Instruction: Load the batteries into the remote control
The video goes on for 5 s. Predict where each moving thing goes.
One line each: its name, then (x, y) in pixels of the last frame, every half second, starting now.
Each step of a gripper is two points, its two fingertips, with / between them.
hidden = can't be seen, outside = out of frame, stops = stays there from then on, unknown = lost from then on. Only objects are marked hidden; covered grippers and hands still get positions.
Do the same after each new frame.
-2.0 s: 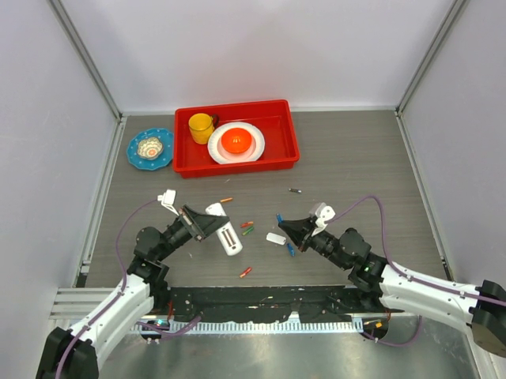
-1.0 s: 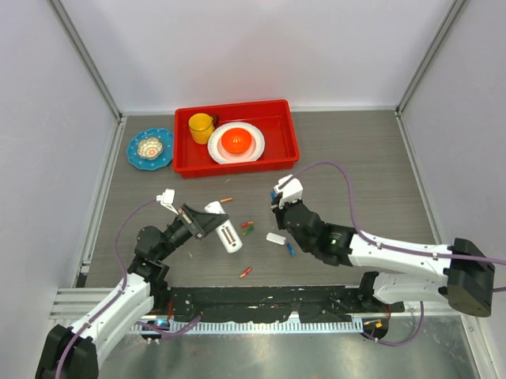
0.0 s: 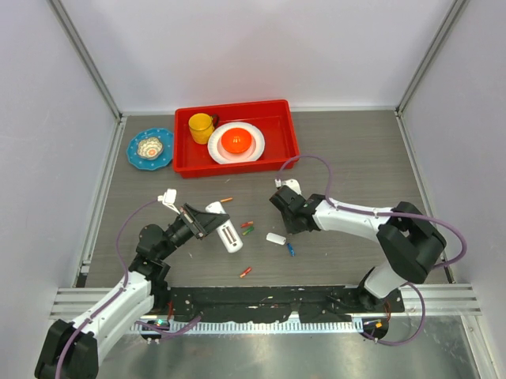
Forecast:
white remote control: (224, 227) (222, 227) (223, 228) (226, 226) (235, 221) (238, 222) stops
blue battery: hidden hidden hidden (268, 211) (261, 229) (250, 237) (243, 235) (242, 232) stops
robot's left gripper: (226, 215)/(227, 214) (225, 216)/(225, 215) (225, 216)/(226, 215) (227, 215)/(229, 214) (238, 209)/(238, 208) (242, 210)/(243, 209) stops
robot's right gripper: (294, 228)/(295, 227) (293, 228)/(299, 227) (294, 229)/(297, 228) (283, 218)/(284, 217) (265, 235)/(266, 234) (253, 243)/(254, 242) (248, 241)/(249, 241) (247, 239)/(248, 238) stops

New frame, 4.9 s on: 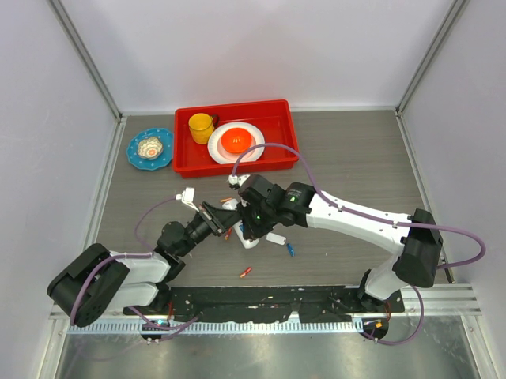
robot's right gripper: (247, 235)/(248, 235) (246, 236)/(249, 234) (246, 236)/(250, 234) (245, 234)/(250, 231) (241, 232)/(247, 228) (245, 225)/(252, 221) (265, 222)/(278, 216) (255, 225)/(267, 221) (247, 230)/(256, 226) (244, 230)/(253, 228) (244, 231)/(252, 229)

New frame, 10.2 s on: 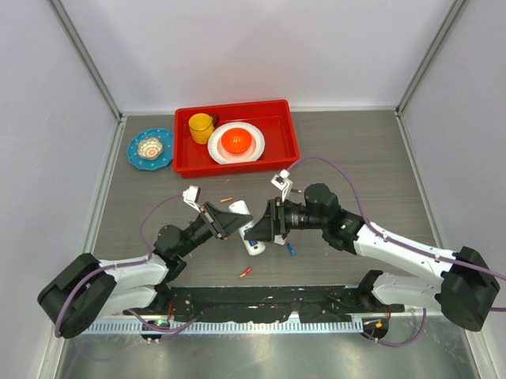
robot's right gripper: (245, 237)/(252, 232) (258, 237)/(265, 229) (257, 234)/(264, 230) (255, 233)/(262, 229) (253, 232)/(259, 229) (253, 232)/(260, 229) (253, 233)/(260, 229) (256, 234)/(262, 230) (256, 240)/(261, 236) (255, 238)/(259, 235) (253, 237)/(256, 235)

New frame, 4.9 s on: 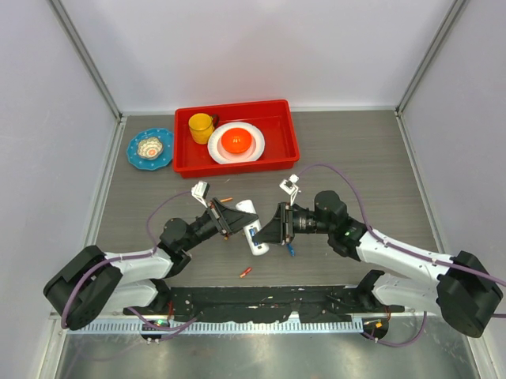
white remote control: (252, 227) (252, 227) (253, 228) (253, 228) (256, 230) (257, 228) (256, 224) (257, 224) (257, 223) (255, 223) (240, 214)
blue battery: (253, 236) (253, 236) (253, 237) (254, 237) (256, 240) (257, 239) (257, 235) (258, 235) (257, 235) (256, 234) (242, 224)
robot's left gripper: (257, 216)/(257, 215) (257, 216)/(257, 215) (259, 217)/(259, 217) (260, 217)/(259, 216) (261, 217)/(261, 216) (263, 218)/(263, 218) (261, 211)/(261, 211) (263, 213)/(263, 213) (263, 212)/(263, 212) (261, 211)/(261, 211) (247, 202)/(247, 201)
robot's right gripper: (253, 237)/(257, 235) (252, 237)/(255, 235) (252, 239)/(253, 238) (251, 238)/(253, 237) (252, 237)/(254, 236) (254, 232)/(260, 230) (260, 227)/(266, 223) (260, 228)/(266, 224) (259, 227)/(265, 224) (260, 227)/(267, 223) (271, 215)/(281, 211)

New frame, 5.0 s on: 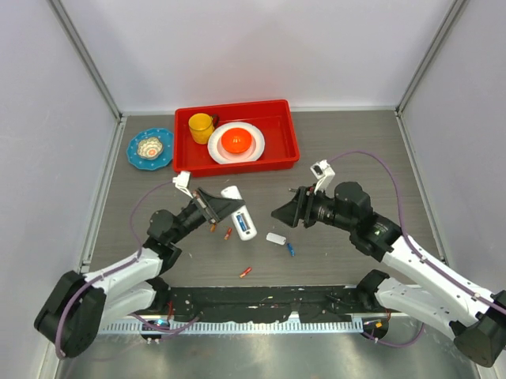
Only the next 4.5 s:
white remote control: (239, 213) (216, 211) (216, 213) (216, 215) (216, 216) stops
blue battery: (241, 223) (219, 220) (219, 223) (218, 225) (218, 227) stops
robot's left gripper: (243, 201)/(243, 200) (218, 199)/(218, 197) (218, 199)/(218, 198) (219, 202)/(218, 202) (219, 204)/(218, 204) stops
robot's right gripper: (273, 213)/(284, 210) (280, 220)/(293, 216) (251, 215)/(267, 209) (240, 222)/(258, 215) (240, 225)/(257, 218) (241, 226)/(256, 220) (248, 225)/(259, 220) (276, 198)/(286, 188) (280, 197)/(290, 189) (290, 190)/(301, 197)

